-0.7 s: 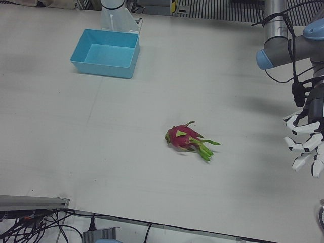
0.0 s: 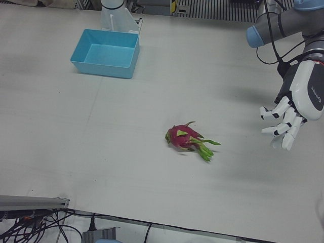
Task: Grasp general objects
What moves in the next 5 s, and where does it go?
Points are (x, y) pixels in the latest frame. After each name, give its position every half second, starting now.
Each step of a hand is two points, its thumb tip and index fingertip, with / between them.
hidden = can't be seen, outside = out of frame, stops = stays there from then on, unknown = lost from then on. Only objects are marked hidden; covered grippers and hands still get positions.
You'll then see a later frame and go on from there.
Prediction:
red dragon fruit with green leaves: (188, 140) (188, 140) (188, 140) (188, 140) (188, 140) (188, 140) (187, 140) (187, 140) (186, 140) (184, 134) (181, 128)
white five-fingered robot hand: (276, 113)/(263, 116) (228, 121)/(216, 124) (201, 124)/(188, 129) (179, 126)/(165, 133) (177, 129)/(163, 138) (176, 130)/(162, 141) (174, 130)/(160, 142) (174, 131)/(161, 143) (173, 131)/(161, 144) (170, 125)/(157, 136) (166, 120)/(154, 128)

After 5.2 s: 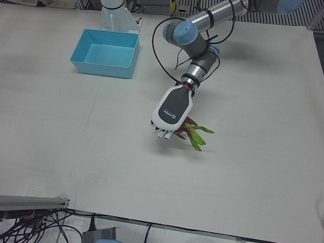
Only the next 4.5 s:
red dragon fruit with green leaves: (180, 127) (141, 96) (113, 68) (94, 44) (85, 29) (88, 30) (92, 31) (99, 38) (107, 48) (110, 53)
white five-fingered robot hand: (165, 118)/(153, 126) (125, 82)/(112, 90) (98, 53)/(85, 59) (82, 29)/(69, 30) (73, 14)/(60, 12) (77, 12)/(63, 9) (80, 11)/(66, 7) (84, 11)/(70, 7) (88, 14)/(75, 9) (96, 24)/(83, 20)

